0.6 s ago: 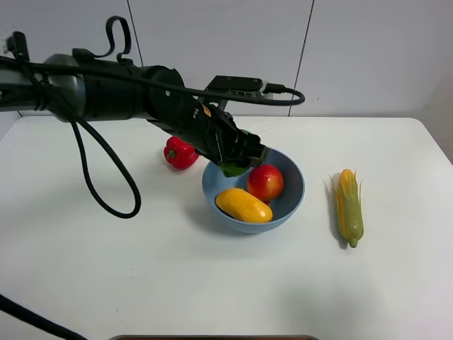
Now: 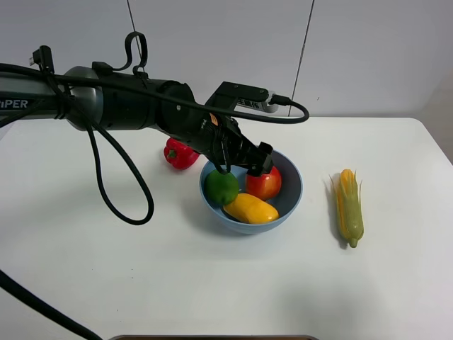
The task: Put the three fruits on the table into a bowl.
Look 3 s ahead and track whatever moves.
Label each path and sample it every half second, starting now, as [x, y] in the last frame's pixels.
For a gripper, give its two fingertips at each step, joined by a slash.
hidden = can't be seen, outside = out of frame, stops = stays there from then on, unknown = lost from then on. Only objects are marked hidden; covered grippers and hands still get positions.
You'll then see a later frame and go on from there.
black robot gripper: [260, 176]/[224, 171] [211, 155]/[168, 142] [136, 149]/[85, 137] [61, 138]/[17, 130] outside outside outside

